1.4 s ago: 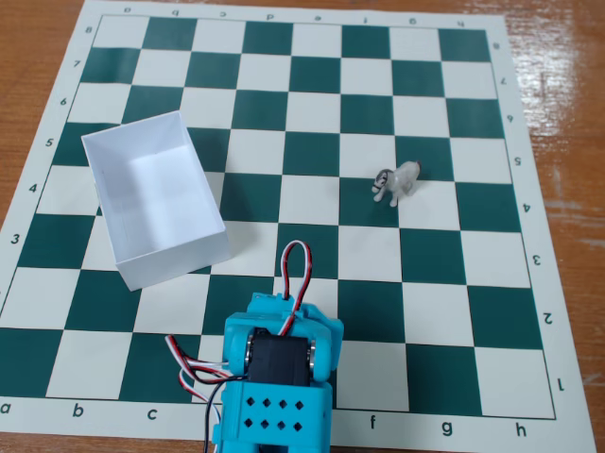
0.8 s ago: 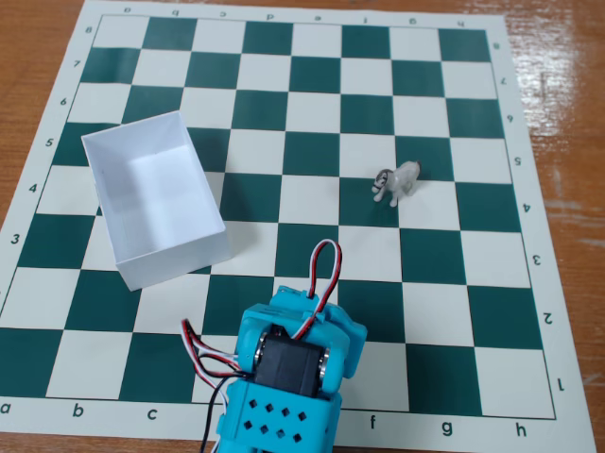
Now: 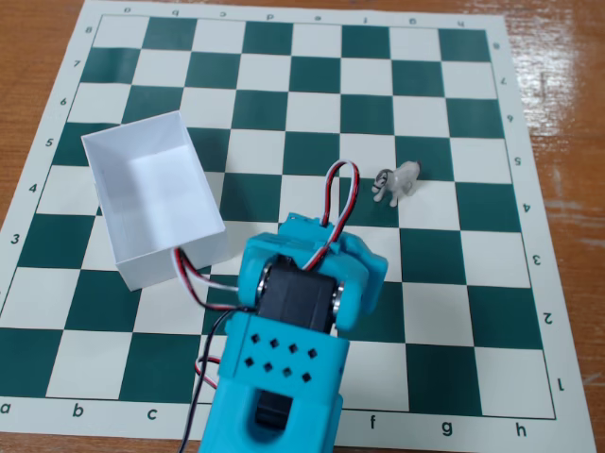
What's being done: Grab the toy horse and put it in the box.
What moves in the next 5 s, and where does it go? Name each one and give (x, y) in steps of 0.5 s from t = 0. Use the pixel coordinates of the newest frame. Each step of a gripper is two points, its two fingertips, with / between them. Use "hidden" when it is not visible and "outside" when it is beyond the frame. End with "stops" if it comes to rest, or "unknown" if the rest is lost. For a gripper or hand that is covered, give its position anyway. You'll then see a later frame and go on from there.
gripper: outside (317, 368)/(317, 368) (349, 305)/(338, 321) (376, 273)/(352, 306) (378, 278)/(355, 308) (376, 285)/(356, 312) (368, 284)/(365, 289) (314, 263)/(312, 269) (218, 270)/(219, 276) (205, 294)/(207, 301) (213, 276)/(215, 285)

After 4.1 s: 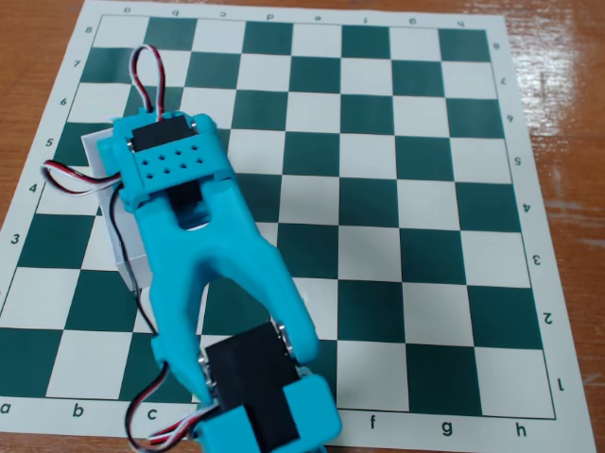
gripper: (208, 275)/(209, 282) (206, 291)/(207, 298) (214, 276)/(217, 296) (228, 323)/(232, 355) (275, 441)/(275, 441) outside outside stops

